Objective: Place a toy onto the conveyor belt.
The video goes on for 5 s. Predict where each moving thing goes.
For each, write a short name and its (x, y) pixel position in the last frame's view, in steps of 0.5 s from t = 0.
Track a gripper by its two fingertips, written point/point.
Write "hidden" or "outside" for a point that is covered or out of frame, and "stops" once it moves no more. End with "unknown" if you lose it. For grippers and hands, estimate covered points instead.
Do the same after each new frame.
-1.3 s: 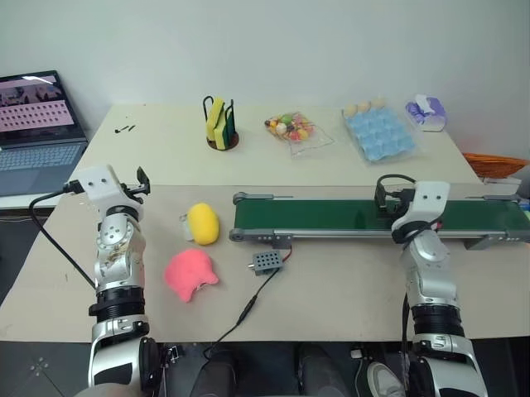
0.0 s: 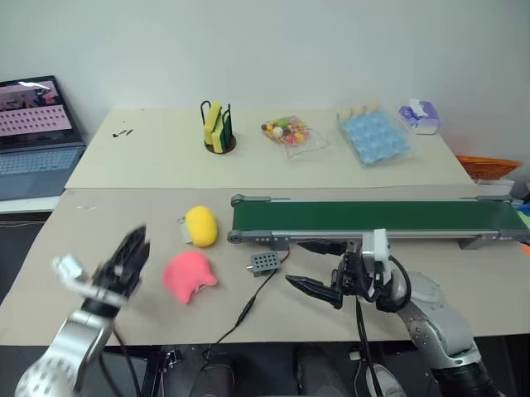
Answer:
pink plush toy: (190, 274) (198, 269) (205, 265) (201, 262) (168, 251) (135, 240) (127, 200) (190, 201) (253, 201) (246, 200) (245, 199)
yellow plush toy: (202, 224) (207, 224) (208, 224) (206, 223) (204, 220) (202, 216) stops
left gripper: (144, 225)/(149, 241) (156, 251)/(161, 265) (183, 251)/(184, 263) (194, 251)/(192, 260) (159, 242)/(164, 249) (125, 234)/(136, 238) (121, 198)/(127, 202) (188, 202)/(189, 208) (256, 207)/(251, 213) (248, 193)/(251, 214) (248, 188)/(255, 216)

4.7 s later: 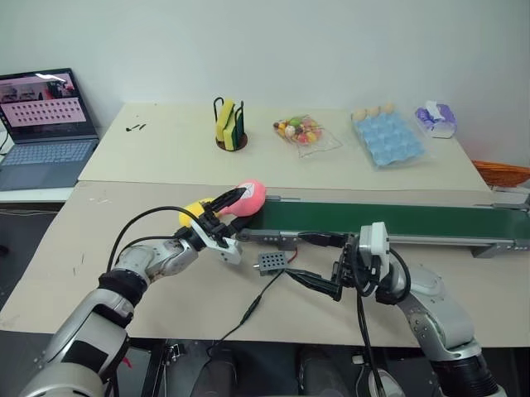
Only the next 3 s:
pink plush toy: (244, 199) (246, 199) (248, 197) (254, 194) (263, 204) (291, 209) (337, 210)
left gripper: (246, 188)/(253, 216) (250, 188)/(255, 216) (255, 200)/(255, 212) (261, 199)/(256, 208) (264, 200)/(269, 221) (265, 191)/(268, 218) (216, 180)/(234, 205)

